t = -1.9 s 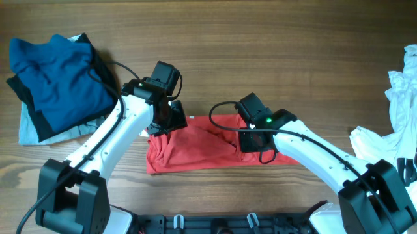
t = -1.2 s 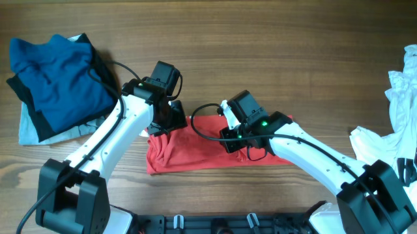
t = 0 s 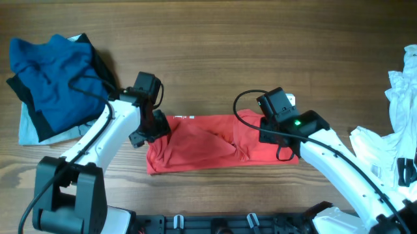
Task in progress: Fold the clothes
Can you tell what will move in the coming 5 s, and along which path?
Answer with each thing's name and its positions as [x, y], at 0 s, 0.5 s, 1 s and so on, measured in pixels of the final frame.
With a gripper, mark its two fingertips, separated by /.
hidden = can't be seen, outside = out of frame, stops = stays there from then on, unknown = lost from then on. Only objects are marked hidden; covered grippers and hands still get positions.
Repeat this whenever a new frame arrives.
red t-shirt: [221, 142] [221, 142] [222, 141] [182, 129] [192, 131] [204, 134] [208, 136] stops
robot's left gripper: [143, 142]/[162, 134] [145, 147]/[163, 140] [160, 142]/[161, 142] [123, 119]/[124, 119] [157, 113]/[157, 113] [205, 122]/[206, 122] [200, 124]/[200, 124] [207, 123]/[207, 123] [217, 128]/[219, 128] [217, 133]/[225, 134] [198, 118]/[202, 118]
robot's right gripper: [266, 130]/[281, 131] [266, 131]/[280, 133] [266, 132]/[280, 133] [273, 128]/[287, 130] [278, 127]/[292, 130] [278, 127]/[292, 131] [278, 127]/[292, 131] [278, 128]/[292, 131] [278, 128]/[292, 131] [278, 128]/[292, 131] [264, 122]/[274, 123]

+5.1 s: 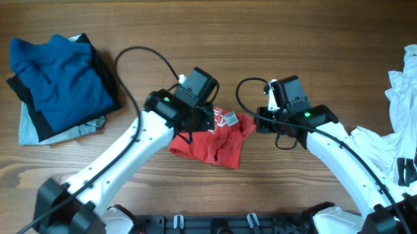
red t-shirt: [210, 135] [210, 135] [210, 135] [210, 135] [210, 135] [210, 136] [209, 138] [207, 139] [206, 141] [198, 145] [196, 146]
robot's left gripper: [200, 123]/[203, 123] [213, 151]/[216, 151] [216, 160]/[223, 161] [190, 135]/[198, 133] [177, 134]/[180, 133] [171, 150]/[173, 150] [174, 122]/[187, 118] [168, 110]/[179, 106] [168, 129]/[171, 128] [158, 157]/[159, 156] [145, 129]/[169, 121]
robot's right gripper: [255, 119]/[262, 120] [239, 120]/[245, 120] [247, 129]/[254, 130] [252, 123]/[260, 124] [253, 120]/[262, 121] [254, 122]/[262, 123] [255, 127]/[264, 129] [246, 141]/[255, 142] [233, 145]/[241, 145] [243, 118]/[251, 119] [249, 129]/[259, 129]

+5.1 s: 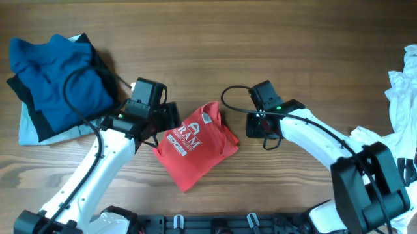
red t-shirt: [196, 146] [196, 146] [197, 148] [198, 150] [160, 110] [105, 72] [73, 68] [52, 71] [50, 72] stops
robot's left gripper: [151, 121]/[176, 115] [176, 116]/[196, 120] [194, 127]/[204, 130] [198, 131]/[199, 131] [161, 85]/[162, 85] [94, 53]/[96, 53] [35, 50]/[36, 50] [1, 76]/[30, 55] [9, 54]/[41, 33] [126, 69]/[158, 64] [127, 89]/[162, 86]
robot's right gripper: [251, 130]/[262, 131] [258, 121]/[272, 123] [259, 122]/[273, 124] [260, 123]/[273, 125] [261, 125]/[274, 127] [261, 126]/[275, 128] [262, 126]/[275, 128] [262, 126]/[275, 128] [255, 122]/[279, 126] [241, 95]/[272, 94] [252, 94]/[285, 94]

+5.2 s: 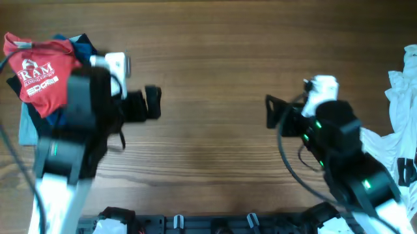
robot's left gripper: [125, 98]/[163, 99] [115, 138]/[154, 139] [115, 139]/[154, 139] [115, 139]/[154, 139] [115, 139]/[154, 139] [115, 139]/[154, 139] [115, 139]/[154, 139] [115, 139]/[154, 139] [99, 146]/[134, 139] [103, 125]/[136, 122] [106, 128]/[138, 124]
robot's right gripper: [271, 98]/[307, 100] [293, 128]/[330, 130] [293, 129]/[329, 132] [303, 124]/[340, 127] [293, 122]/[329, 116] [284, 125]/[318, 118] stops

